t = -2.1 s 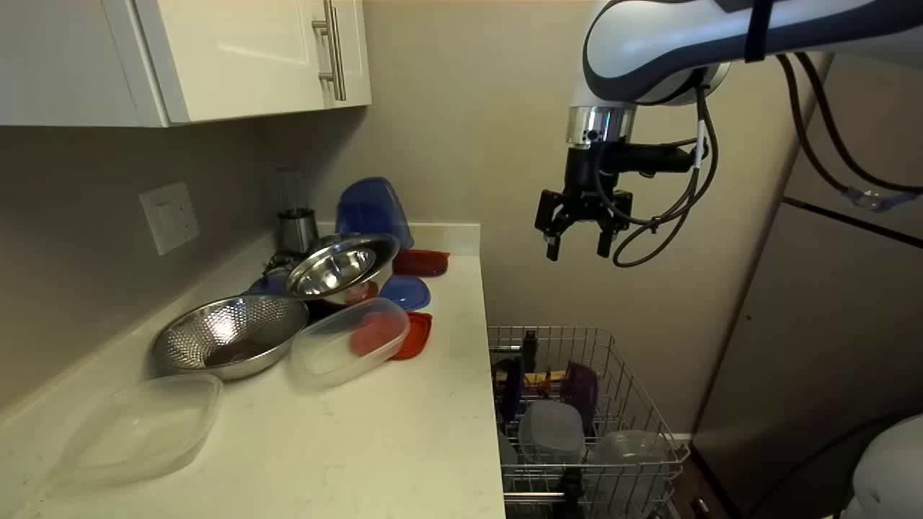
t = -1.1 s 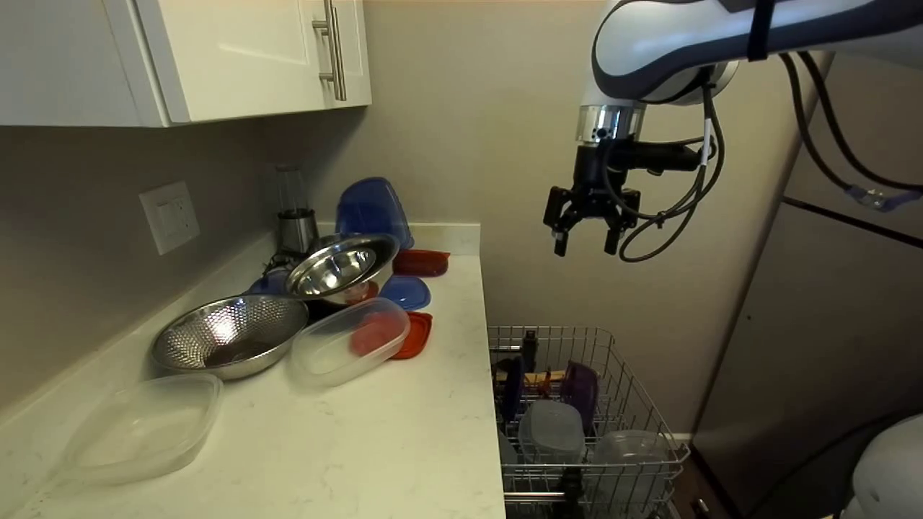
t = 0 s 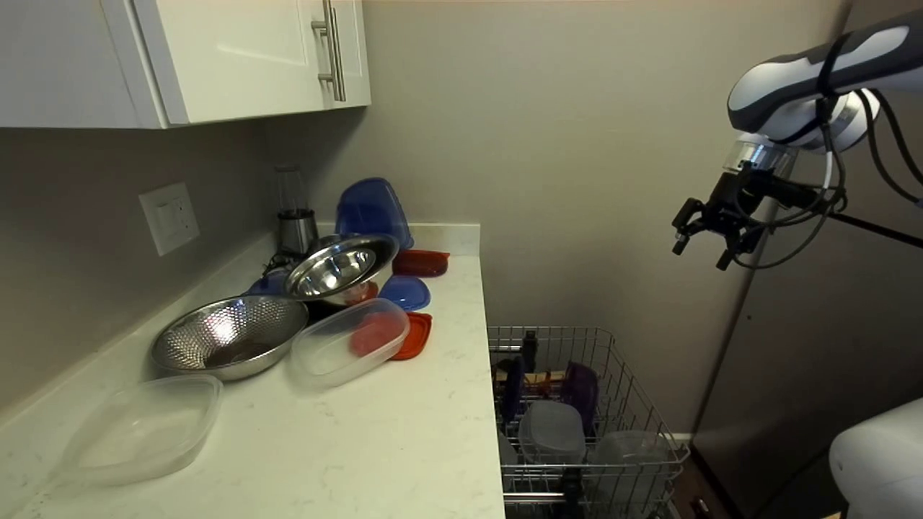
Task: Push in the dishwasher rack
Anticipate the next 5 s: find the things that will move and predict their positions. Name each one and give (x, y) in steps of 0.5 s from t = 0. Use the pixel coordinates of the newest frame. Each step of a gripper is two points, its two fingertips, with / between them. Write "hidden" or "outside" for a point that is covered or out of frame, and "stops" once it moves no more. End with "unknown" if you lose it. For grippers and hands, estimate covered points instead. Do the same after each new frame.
gripper: (719, 268)/(678, 254) (745, 285)/(705, 271) (754, 279)/(715, 266) (752, 281)/(713, 268) (750, 281)/(711, 269) (732, 305)/(695, 297) (711, 341)/(678, 334) (702, 354)/(670, 348) (684, 363)/(654, 358) (677, 370)/(649, 368) (663, 378)/(636, 379)

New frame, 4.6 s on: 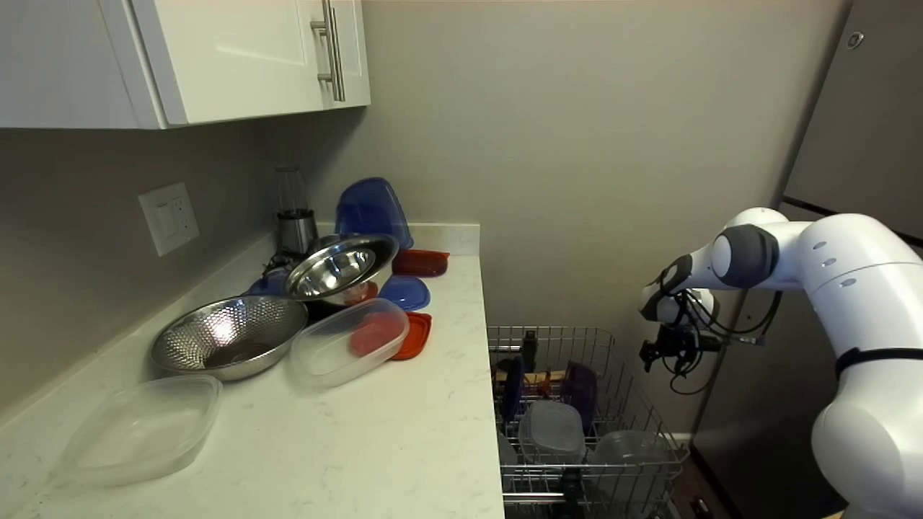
gray wire dishwasher rack with containers: (571, 427) (567, 427) (560, 427) (545, 427) (522, 427) (494, 427) (465, 427) (431, 427) (423, 427) stops
gripper: (676, 372)/(648, 371) (659, 378)/(633, 379) (651, 377)/(625, 378) (640, 380)/(614, 381) (619, 386)/(594, 389) (596, 388)/(571, 391) (575, 402)/(550, 407) (543, 409)/(518, 416) (538, 405)/(513, 411) (559, 391)/(534, 396) (599, 357)/(571, 360)

